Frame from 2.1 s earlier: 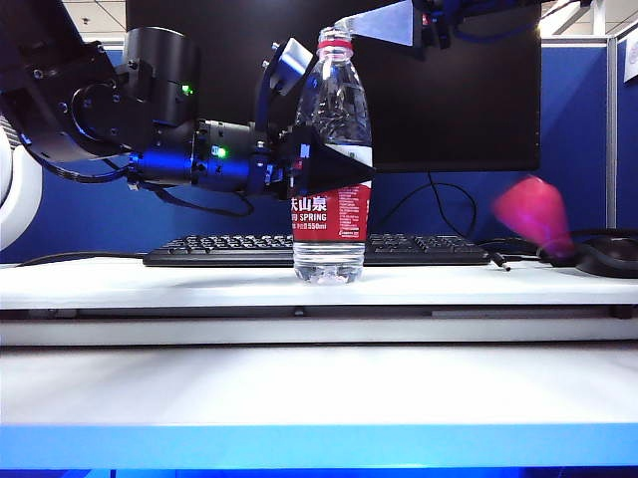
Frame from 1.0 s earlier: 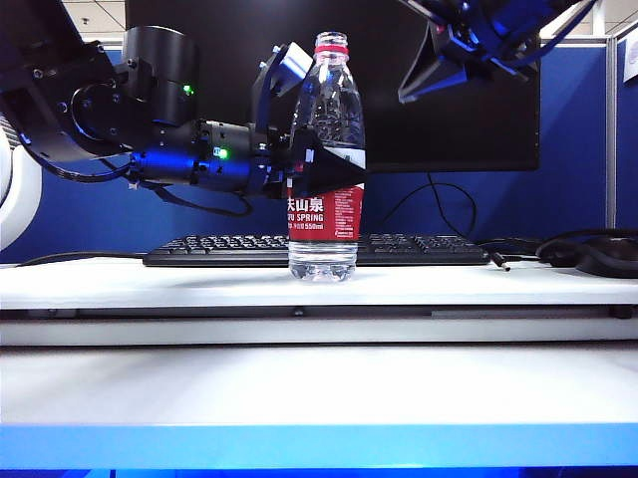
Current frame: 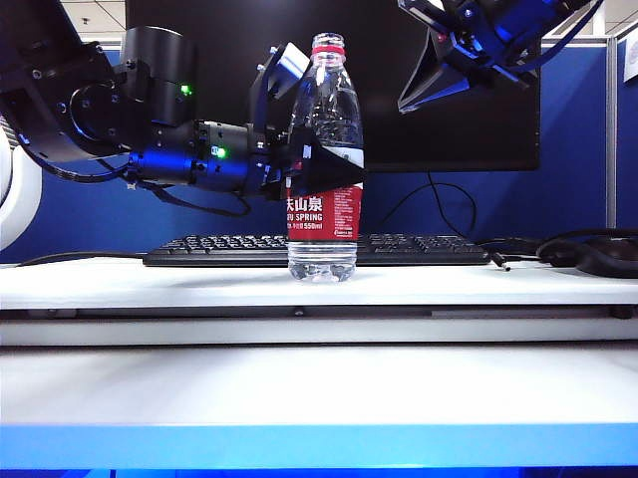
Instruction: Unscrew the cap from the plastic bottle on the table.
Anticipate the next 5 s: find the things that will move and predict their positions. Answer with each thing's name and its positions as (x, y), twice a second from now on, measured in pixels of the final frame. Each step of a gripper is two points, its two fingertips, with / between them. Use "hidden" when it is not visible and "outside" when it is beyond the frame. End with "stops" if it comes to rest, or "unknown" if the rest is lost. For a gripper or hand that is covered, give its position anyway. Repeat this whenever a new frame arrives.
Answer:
robot's left gripper: (354, 182)/(373, 179) (350, 191)/(379, 187) (348, 192)/(384, 187) (351, 182)/(383, 175) (312, 165)/(340, 156) (306, 157)/(324, 139) (272, 132)/(288, 113) (158, 63)/(160, 61) outside outside outside
robot's right gripper: (394, 99)/(397, 101) (394, 100)/(397, 101) (391, 98)/(394, 100) (391, 98)/(394, 99) (391, 96)/(393, 97) (390, 93)/(393, 95) (391, 87)/(393, 89) (399, 39)/(401, 41) outside outside outside

